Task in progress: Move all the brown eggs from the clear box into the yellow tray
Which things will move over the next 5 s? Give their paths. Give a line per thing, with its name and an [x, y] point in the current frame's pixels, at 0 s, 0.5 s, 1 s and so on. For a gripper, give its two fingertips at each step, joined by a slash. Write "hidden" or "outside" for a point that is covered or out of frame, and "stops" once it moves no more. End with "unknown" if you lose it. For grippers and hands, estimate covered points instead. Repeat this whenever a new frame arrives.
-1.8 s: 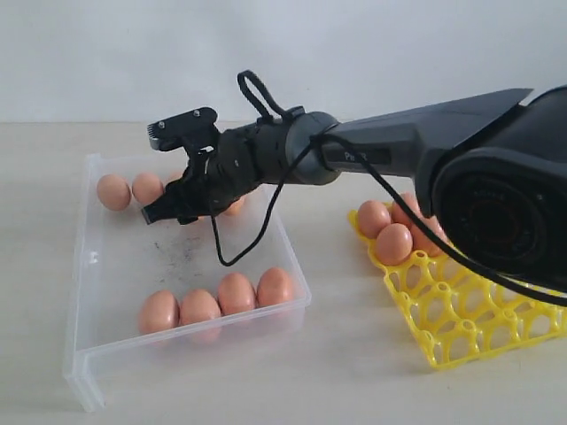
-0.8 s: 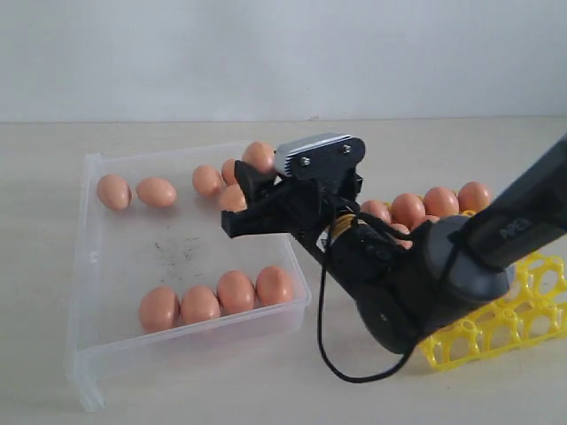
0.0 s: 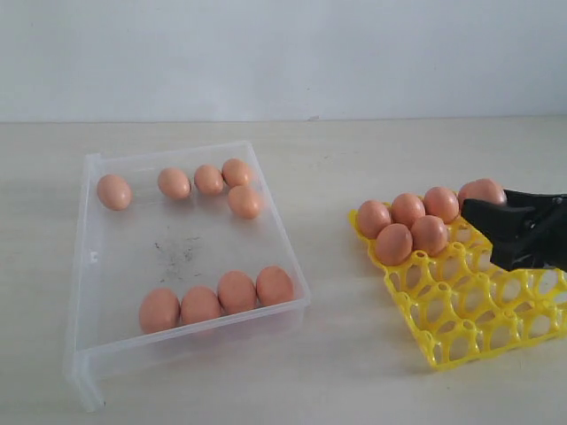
brown egg: [485, 196] [479, 222] [473, 220] [467, 218] [463, 219] [459, 220] hidden hidden hidden hidden hidden
yellow egg tray: [470, 283] [470, 283] [469, 283] [468, 283] [467, 282] [467, 280] [466, 279] [465, 279] [460, 278] stops
robot's right gripper: [468, 204]/[494, 195] [463, 228]/[486, 220] [457, 214]/[480, 205] [451, 224]/[474, 216] [447, 225]/[474, 216] [461, 196]/[469, 193] [439, 246]/[439, 246] [437, 210]/[437, 210] [285, 245]/[285, 245] [211, 174]/[211, 174] [194, 232]/[194, 232]

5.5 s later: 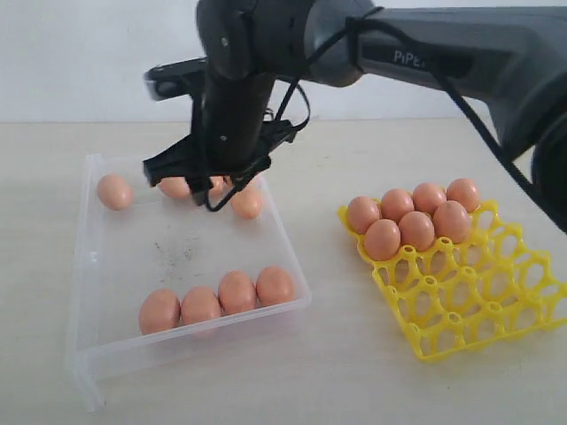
brown egg: [245, 202] [239, 203] [243, 201] [234, 215] hidden hidden [211, 135] [305, 148] [452, 164] [496, 189] [486, 209]
brown egg: [113, 192] [113, 192] [144, 184] [143, 184] [142, 184] [141, 184] [142, 185] stops
brown egg: [175, 182] [173, 184] [190, 184] [194, 186] [195, 189] [194, 191] [183, 191] [179, 196] [181, 194] [183, 191] [194, 189]
brown egg: [208, 180] [208, 180] [221, 182] hidden hidden [232, 182] hidden [232, 179] stops
brown egg: [237, 173] [237, 173] hidden hidden hidden [258, 169] hidden [258, 169] stops
clear plastic box: [182, 261] [182, 261] [208, 253] stops
brown egg: [159, 312] [159, 312] [182, 303] stops
brown egg: [200, 309] [200, 309] [222, 304] stops
brown egg: [237, 294] [237, 294] [258, 288] stops
brown egg: [275, 287] [275, 287] [297, 282] [298, 281] [297, 281] [297, 281] hidden [296, 280] stops
robot's right gripper: [197, 199]/[234, 186] [217, 191]/[250, 186] [215, 195]/[247, 190] [213, 209]/[243, 200] [222, 223]/[245, 210] [156, 189]/[182, 175] [162, 136]/[194, 128] [237, 155]/[271, 146] [467, 177]/[499, 177] [478, 171]/[504, 170] [468, 209]/[494, 205]

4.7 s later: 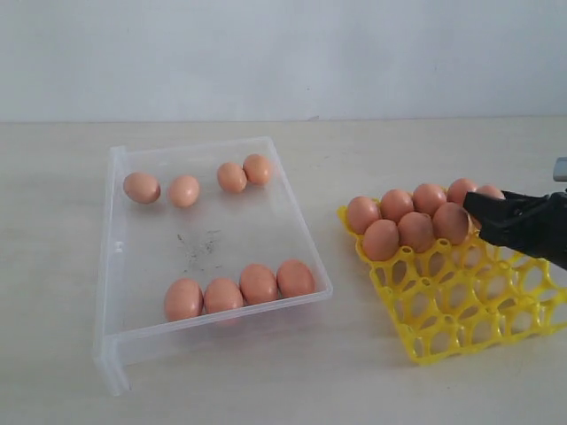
brown egg: [487, 204] [486, 212] [483, 218] [482, 222] [483, 222] [483, 222] [483, 222] [483, 222] [483, 222] hidden hidden
brown egg: [142, 188] [148, 183] [151, 181] [153, 181] [167, 196] [215, 230] [254, 251] [270, 253] [275, 250] [274, 248] hidden
brown egg: [183, 191] [202, 188] stops
robot's right gripper: [468, 199]/[494, 197] [468, 209]/[495, 205] [462, 211]/[494, 206] [474, 154]/[508, 149] [475, 179]/[475, 179] [481, 172]/[481, 172] [482, 172]/[482, 172] [482, 172]/[482, 172] [475, 184]/[475, 184] [372, 187]/[372, 187] [239, 248]/[239, 247]

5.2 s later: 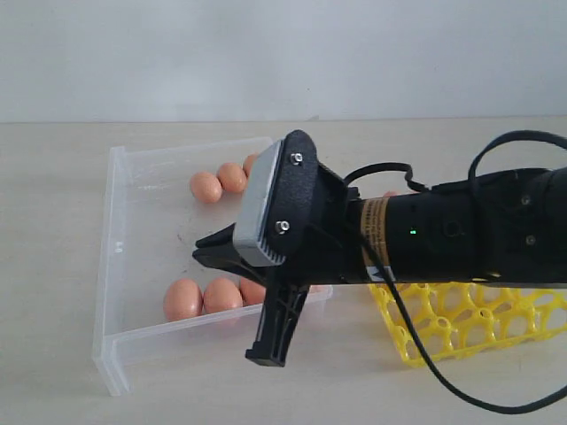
brown egg: hidden hidden [272, 251] [279, 245] [283, 244] [283, 245] [263, 222] [246, 186] [291, 194] [368, 230] [398, 246]
brown egg: [259, 286] [259, 286] [259, 286] [257, 294] [265, 296] [269, 295] stops
robot's right gripper: [201, 253]/[201, 253] [199, 241]/[199, 240] [224, 270]/[256, 247] [260, 262]/[269, 229] [261, 256]/[275, 227] [265, 257]/[281, 231] [236, 241]/[258, 221] [225, 179]/[254, 167] [245, 203]/[275, 189] [374, 228]/[411, 222] [380, 239]/[416, 236]

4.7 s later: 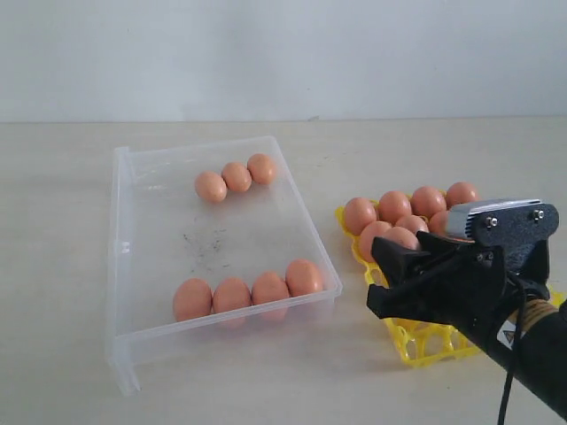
brown egg: [399, 244] [397, 248] [391, 256] [384, 258] [382, 254] [382, 246] hidden [377, 261] stops
robot's right gripper: [376, 247]/[413, 241] [377, 243]/[412, 241] [371, 260]/[405, 254] [364, 258]/[397, 252] [363, 257]/[396, 251] [362, 249]/[396, 244] [354, 252]/[401, 243] [381, 228]/[406, 225] [391, 251]/[391, 251] [383, 267]/[383, 267] [391, 288]/[391, 288]

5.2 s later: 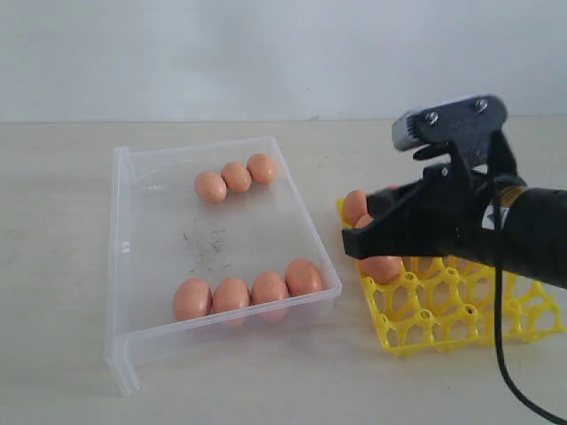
robot's right gripper: [370, 203]/[370, 203] [275, 142]/[276, 142] [268, 248]/[268, 248] [125, 292]/[125, 292] [23, 267]/[24, 265] [207, 158]/[208, 157] [260, 231]/[260, 231] [205, 215]/[224, 204] [181, 186]/[210, 169] [205, 180]/[230, 165] [189, 182]/[213, 167]

